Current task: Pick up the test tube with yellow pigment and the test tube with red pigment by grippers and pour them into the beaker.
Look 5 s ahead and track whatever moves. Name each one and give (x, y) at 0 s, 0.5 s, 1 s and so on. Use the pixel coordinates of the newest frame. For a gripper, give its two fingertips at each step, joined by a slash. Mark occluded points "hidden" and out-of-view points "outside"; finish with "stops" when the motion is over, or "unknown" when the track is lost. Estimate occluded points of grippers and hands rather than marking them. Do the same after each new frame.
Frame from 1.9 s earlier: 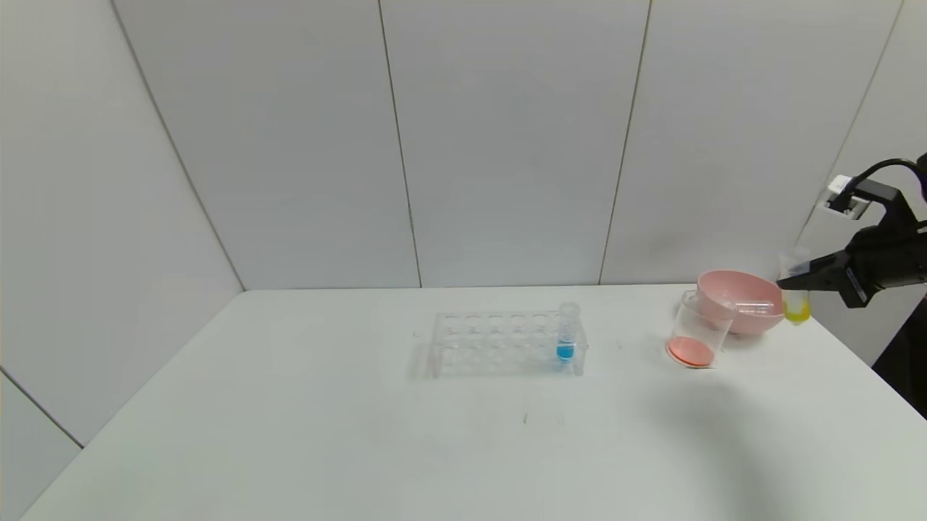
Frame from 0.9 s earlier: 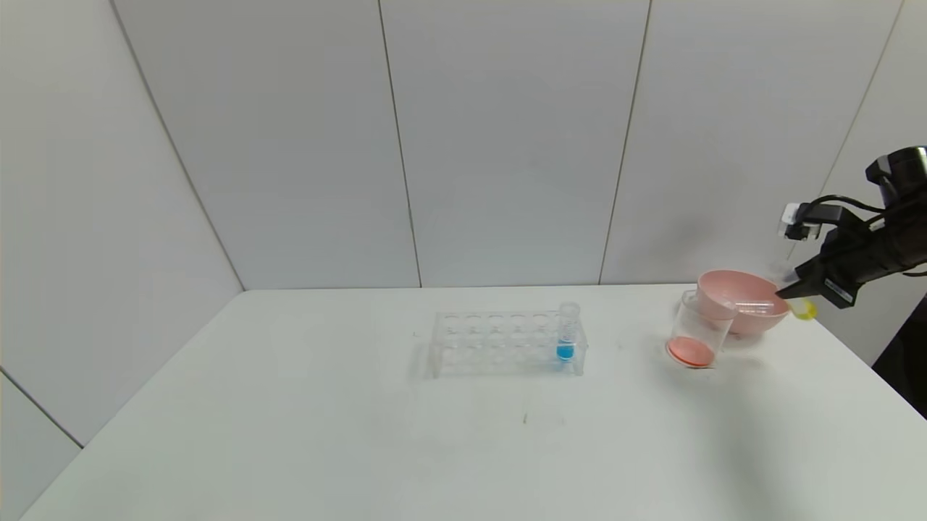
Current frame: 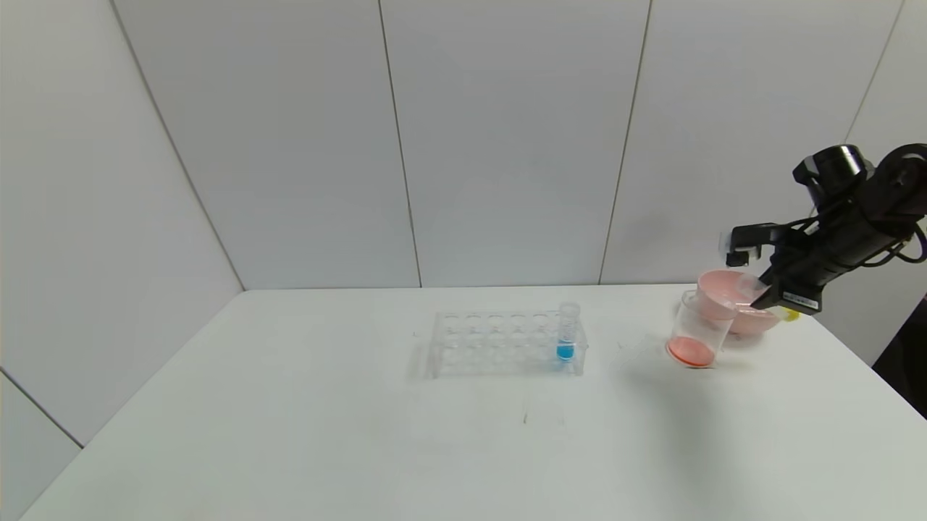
clear test tube for yellow pigment: (766, 298) (753, 294) (748, 291) (743, 287) (740, 284) (740, 281) (739, 278) stops
robot's right gripper: (754, 304)/(755, 290) (749, 302)/(749, 287) (747, 301)/(745, 286) (744, 299)/(741, 284) (750, 289)/(746, 274) (751, 286)/(745, 271) (751, 284)/(744, 269) (760, 278)/(752, 263) (761, 275)/(753, 260) (766, 272)/(758, 257) (769, 272)/(761, 257)

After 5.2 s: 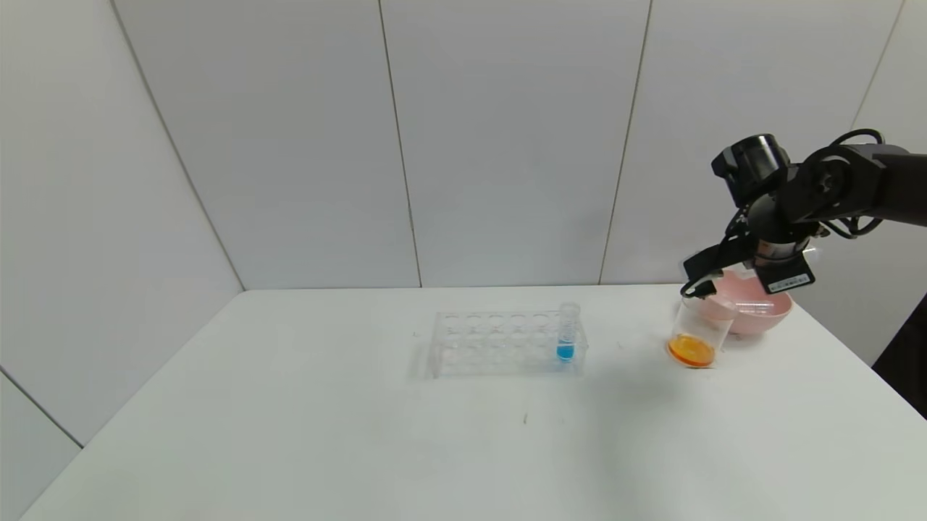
clear test tube for yellow pigment: (739, 272) (742, 276) (744, 280) (749, 283) (759, 278) (778, 259) (805, 230) (789, 245) (775, 260) (763, 290) (760, 302)
robot's right gripper: (768, 273)/(760, 258) (771, 285)/(765, 269) (772, 284)/(767, 268) (748, 287)/(753, 272) (733, 276)/(745, 267) (770, 253)/(784, 250) (793, 221)/(809, 220) (781, 230)/(797, 231) (766, 256)/(781, 258) (760, 260)/(784, 264) (751, 261)/(794, 267)

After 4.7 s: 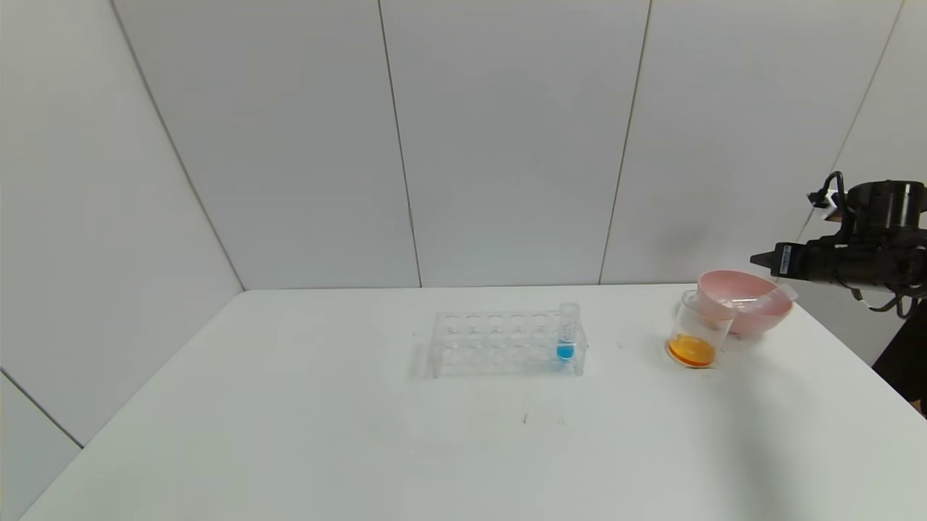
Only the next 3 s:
robot's right gripper: (754, 261)/(789, 266) (746, 258)/(794, 265) (718, 259)/(773, 263) (759, 264)/(826, 265) outside outside outside

